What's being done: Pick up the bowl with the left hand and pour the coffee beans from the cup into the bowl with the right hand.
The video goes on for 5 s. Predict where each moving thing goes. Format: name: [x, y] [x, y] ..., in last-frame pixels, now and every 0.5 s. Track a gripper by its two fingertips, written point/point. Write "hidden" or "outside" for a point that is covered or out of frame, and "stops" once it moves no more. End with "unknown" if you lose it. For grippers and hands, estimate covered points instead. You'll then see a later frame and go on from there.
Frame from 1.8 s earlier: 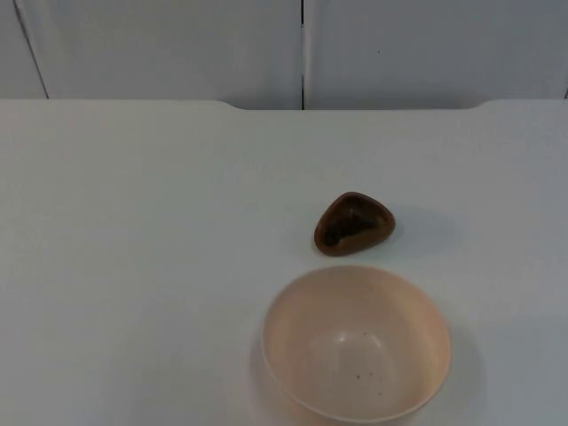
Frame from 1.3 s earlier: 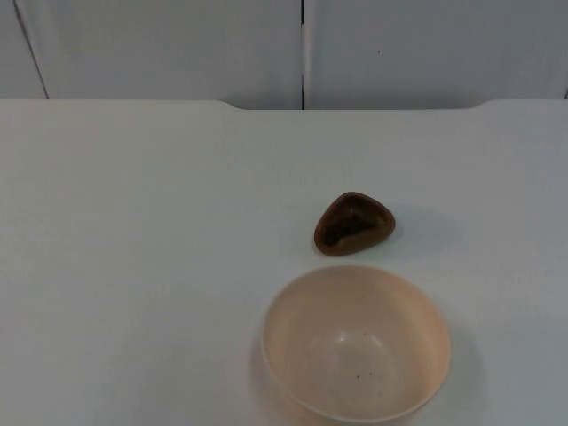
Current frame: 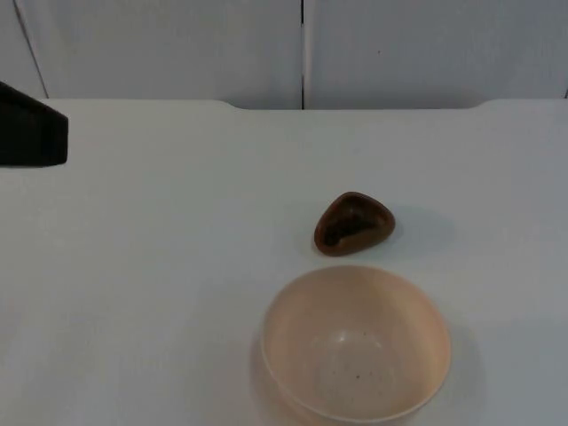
pink plastic bowl: [356, 346] [356, 346] [356, 346] [356, 346] [356, 346] [356, 346] [356, 346] [347, 337] [333, 322] [316, 298] [253, 263]
robot's left gripper: outside/[42, 159] outside/[54, 67] [53, 153]/[144, 133] [158, 243]/[252, 243] [182, 269]/[274, 270] [193, 312]/[281, 309] [218, 324]/[301, 317] [222, 325]/[294, 320] [249, 324]/[264, 323] [257, 309]/[258, 309] [173, 258]/[174, 258]

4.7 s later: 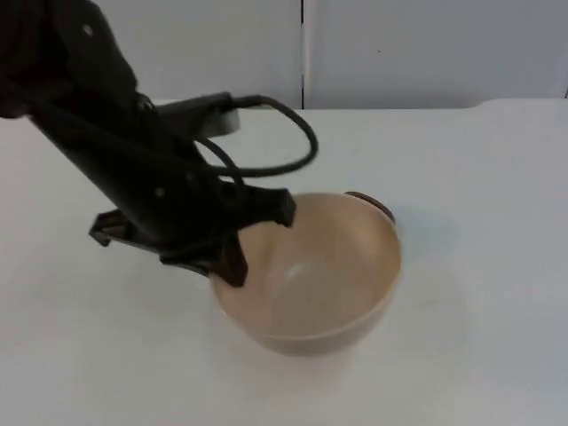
pink plastic bowl: [305, 274] [218, 256] [237, 231] [227, 238] [227, 242] [227, 242] [227, 242] [227, 242] [228, 241] stops
robot's left gripper: [244, 282]/[245, 282] [156, 263]/[157, 263] [166, 220]/[167, 220] [153, 236]/[154, 236] stops
robot's right gripper: outside outside outside outside outside outside outside outside outside [512, 23]/outside [399, 98]/[458, 76]

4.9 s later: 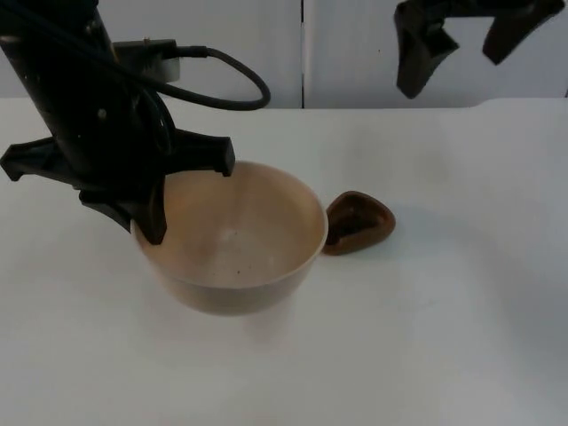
pink plastic bowl: [230, 238] [230, 237] [230, 237] [230, 237] [230, 237] [230, 237] [229, 237] [231, 232] [234, 226] [235, 222] [236, 222]
brown triangular cup: [354, 225] [354, 225] [354, 225] [354, 225] [356, 225] [359, 214] [364, 187] [355, 138] [347, 90] [335, 55] [322, 41]
coffee beans: [346, 230] [346, 230] [346, 230] [346, 230] [347, 230] [350, 220] [352, 194] [342, 148] [332, 101] [319, 71] [305, 64]
robot's right gripper: [414, 83]/[478, 61] [379, 143]/[426, 119] [356, 182]/[396, 159] [355, 201]/[390, 178] [357, 211]/[384, 194] [368, 207]/[374, 203] [377, 175]/[383, 172] [406, 67]/[414, 64] [387, 31]/[395, 27] [346, 34]/[353, 27] [330, 1]/outside

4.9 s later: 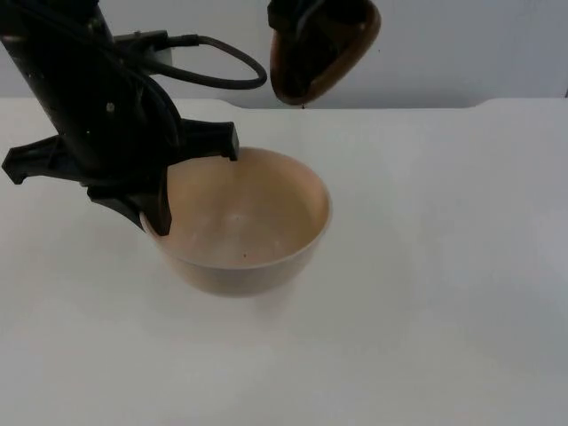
brown triangular cup: [322, 45] [319, 23] [292, 4] [288, 3] [283, 2] [280, 2] [285, 1] [286, 1] [283, 0] [323, 22] [331, 72]
coffee beans: [306, 67] [300, 49] [279, 30] [267, 109] [256, 188] [245, 252] [236, 257] [233, 259] [230, 263] stops
robot's right gripper: [333, 7]/outside outside outside outside outside outside outside outside outside outside [348, 31]/[356, 23]

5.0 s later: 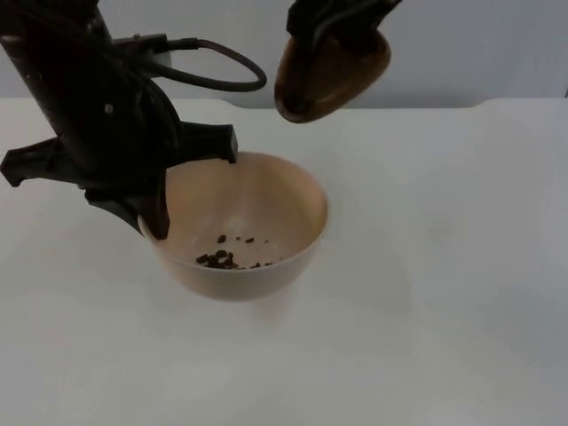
pink plastic bowl: [233, 226] [232, 222] [239, 208] [253, 253] [253, 265] stops
brown triangular cup: [331, 72] [364, 53] [404, 90] [441, 195] [447, 258] stops
coffee beans: [229, 264] [229, 258] [239, 247] [248, 288] [250, 300] stops
robot's left gripper: [160, 232]/[161, 232] [160, 227]/[161, 227] [170, 210]/[171, 210] [187, 254]/[188, 253] [190, 268]/[191, 268] [191, 267]/[192, 267] [191, 267]/[192, 267] [161, 266]/[225, 265] [159, 249]/[229, 247] [148, 148]/[225, 141] [106, 22]/[195, 12]
robot's right gripper: [348, 31]/[356, 23] [387, 38]/[395, 35] [426, 79]/[434, 77] [465, 185]/[474, 183] [473, 248]/[482, 248] [473, 257]/[482, 256] [473, 257]/[482, 256] [459, 259]/[494, 257] [454, 243]/[507, 240] [498, 134]/[558, 129] outside

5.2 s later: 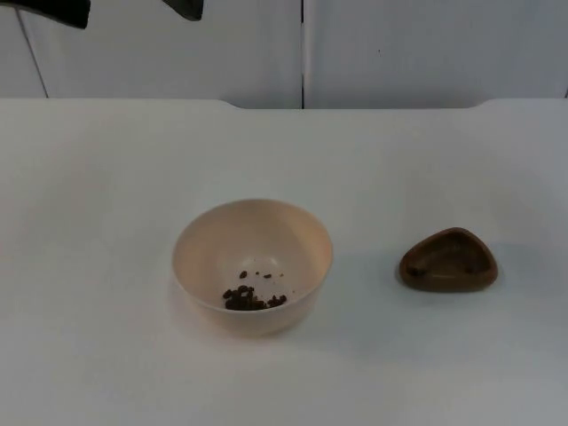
robot's left gripper: [96, 15]/[187, 9] outside outside outside outside outside outside outside outside outside outside

